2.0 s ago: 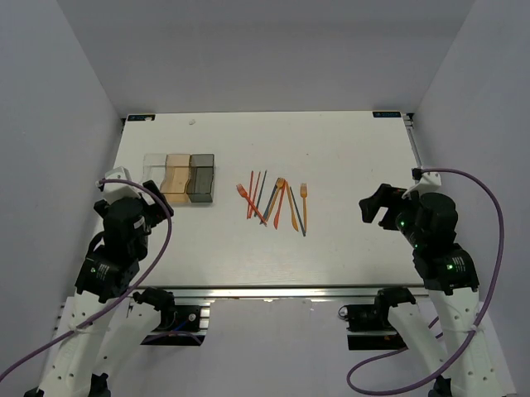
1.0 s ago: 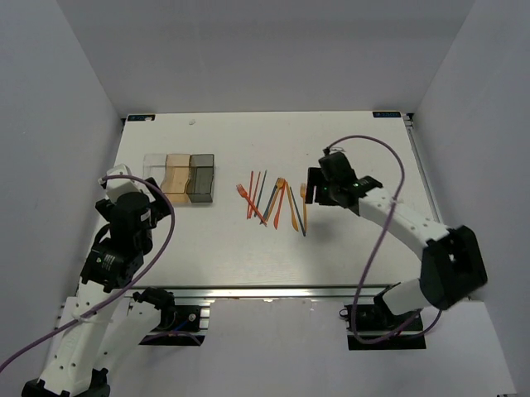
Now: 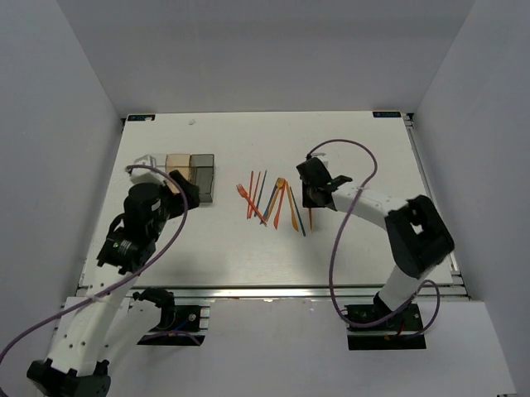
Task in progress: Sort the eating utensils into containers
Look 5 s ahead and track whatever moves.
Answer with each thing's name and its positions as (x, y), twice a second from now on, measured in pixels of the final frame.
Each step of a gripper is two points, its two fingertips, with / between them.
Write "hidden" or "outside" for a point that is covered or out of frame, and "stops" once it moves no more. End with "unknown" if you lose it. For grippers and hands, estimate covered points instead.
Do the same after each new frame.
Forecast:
orange fork: (309, 205) (273, 207) (270, 208) (270, 203) (259, 193) (226, 182) (193, 170) (195, 174) stops
robot's left gripper: (171, 196)/(197, 187) (246, 174)/(262, 168) (254, 183)/(267, 181) (265, 182)/(265, 182) (251, 167)/(251, 167) (198, 126)/(198, 126) (191, 142)/(191, 142) (194, 153)/(194, 153) (196, 158)/(197, 158) (189, 158)/(203, 161) (167, 139)/(196, 137)
robot's right gripper: (309, 201)/(309, 201) (272, 204)/(272, 204) (268, 204)/(268, 204) (271, 202)/(271, 202) (269, 200)/(295, 193) (300, 192)/(327, 189) (303, 197)/(330, 194) (302, 199)/(328, 195) (297, 200)/(323, 196) (289, 206)/(314, 203) (286, 196)/(292, 195)

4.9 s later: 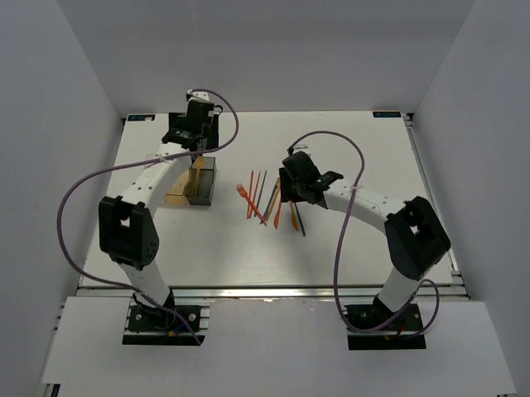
orange fork: (274, 199) (274, 199) (274, 199) (275, 199) (275, 198) (264, 190) (238, 188) (209, 170) (194, 166) (194, 172) (201, 175)
robot's left gripper: (176, 141)/(204, 141) (146, 179)/(176, 173) (151, 185)/(181, 178) (154, 185)/(183, 179) (163, 185)/(192, 179) (219, 173)/(237, 167) (235, 166)/(242, 163) (232, 160)/(232, 160) (197, 132)/(197, 132) (203, 145)/(203, 145) (209, 152)/(209, 152)
robot's right gripper: (283, 195)/(298, 194) (277, 193)/(279, 193) (274, 196)/(277, 196) (274, 196)/(277, 196) (279, 195)/(279, 195) (263, 187)/(263, 187) (239, 191)/(239, 191) (240, 187)/(261, 181) (290, 177)/(314, 176) (296, 182)/(320, 181) (292, 189)/(315, 187)

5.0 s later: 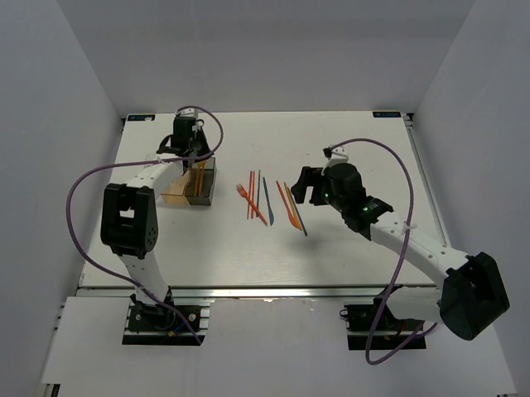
red fork: (251, 204) (251, 204) (251, 204) (251, 204) (252, 203) (255, 197) (251, 193) (239, 177) (225, 159) (201, 166) (200, 174)
robot's left gripper: (208, 152)/(208, 152) (203, 158)/(210, 156) (178, 140)/(203, 132) (162, 162)/(190, 153) (163, 169)/(191, 162) (193, 174)/(214, 165) (235, 169)/(247, 161) (241, 168)/(242, 167) (219, 139)/(219, 139) (191, 140)/(191, 140) (191, 145)/(191, 145)
robot's right gripper: (293, 188)/(316, 187) (278, 192)/(300, 189) (255, 197)/(270, 191) (248, 204)/(254, 200) (252, 204)/(252, 204) (257, 194)/(257, 194) (249, 188)/(249, 188) (248, 188)/(248, 188) (252, 187)/(277, 178) (295, 190)/(321, 185) (295, 192)/(321, 187)

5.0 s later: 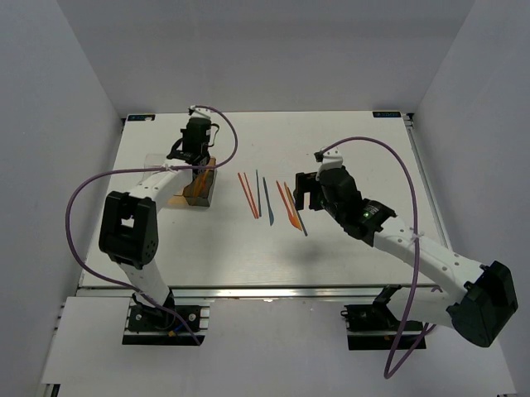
orange knife: (292, 207) (292, 207) (292, 207) (292, 207) (292, 207) (292, 207) (292, 207) (292, 206) (283, 193) (269, 199) (256, 194)
robot's left gripper: (191, 147)/(191, 147) (197, 152)/(197, 152) (198, 150)/(206, 152) (183, 142)/(210, 145) (153, 174)/(184, 168) (155, 182)/(185, 176) (159, 183)/(188, 178) (164, 183)/(193, 179) (220, 180)/(239, 173) (249, 178)/(262, 172) (259, 176)/(259, 176)
robot's right gripper: (295, 192)/(321, 187) (295, 196)/(321, 191) (296, 196)/(321, 191) (289, 199)/(311, 194) (291, 198)/(295, 197) (290, 201)/(293, 200) (288, 200)/(291, 199) (289, 200)/(289, 200) (284, 185)/(284, 185) (263, 191)/(263, 191) (255, 190)/(258, 189)

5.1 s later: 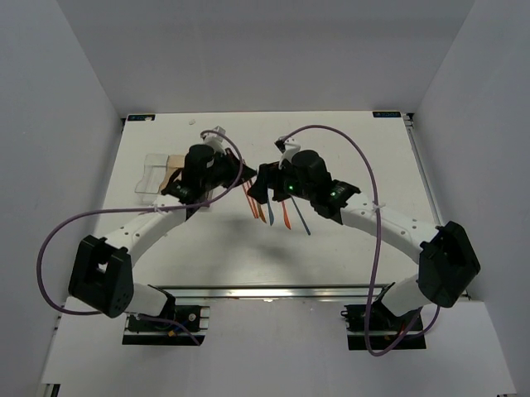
orange knife: (253, 192) (194, 162) (178, 168) (179, 177) (178, 179) (178, 179) (178, 179) (178, 179) (178, 179) hidden (178, 179)
red knife: (284, 205) (284, 205) (284, 205) (284, 205) (284, 205) (284, 205) (284, 203) (267, 190) (255, 197) (224, 176) (178, 164)
robot's left gripper: (254, 171)/(254, 171) (175, 130)/(175, 130) (175, 144)/(175, 144) (170, 155)/(178, 155) (150, 138)/(178, 133) (147, 168)/(175, 160) (160, 167)/(187, 160) (239, 177)/(256, 171) (253, 172)/(257, 170) (212, 132)/(212, 132) (170, 133)/(170, 133)
robot's right gripper: (249, 191)/(268, 185) (290, 186)/(313, 182) (295, 193)/(319, 188) (287, 192)/(310, 188) (285, 194)/(296, 192) (279, 193)/(285, 192) (282, 197)/(282, 197) (264, 179)/(264, 179) (253, 190)/(253, 190) (264, 186)/(285, 182) (287, 189)/(310, 185)

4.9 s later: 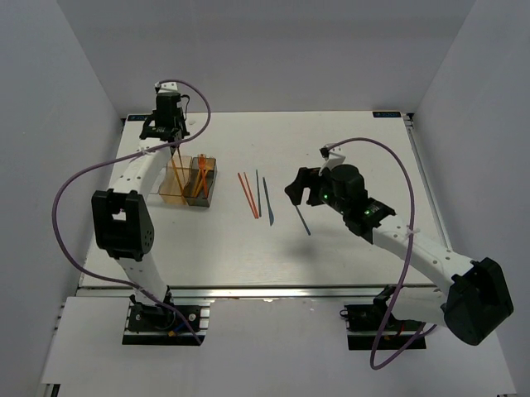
red knife: (181, 161) (173, 173) (175, 177) stops
robot's left gripper: (173, 129)/(173, 129) (162, 137)/(162, 137) (155, 150)/(176, 145) (130, 146)/(159, 134) (140, 179)/(167, 168) (147, 178)/(174, 169) (148, 178)/(175, 169) (150, 179)/(177, 170) (151, 179)/(178, 170) (167, 183)/(192, 175) (171, 183)/(195, 175)
robot's right gripper: (286, 188)/(308, 185) (287, 191)/(309, 187) (283, 193)/(305, 189) (251, 191)/(264, 187) (257, 191)/(261, 190) (269, 189)/(274, 188) (266, 190)/(272, 189) (265, 191)/(270, 190) (263, 194)/(267, 193) stops

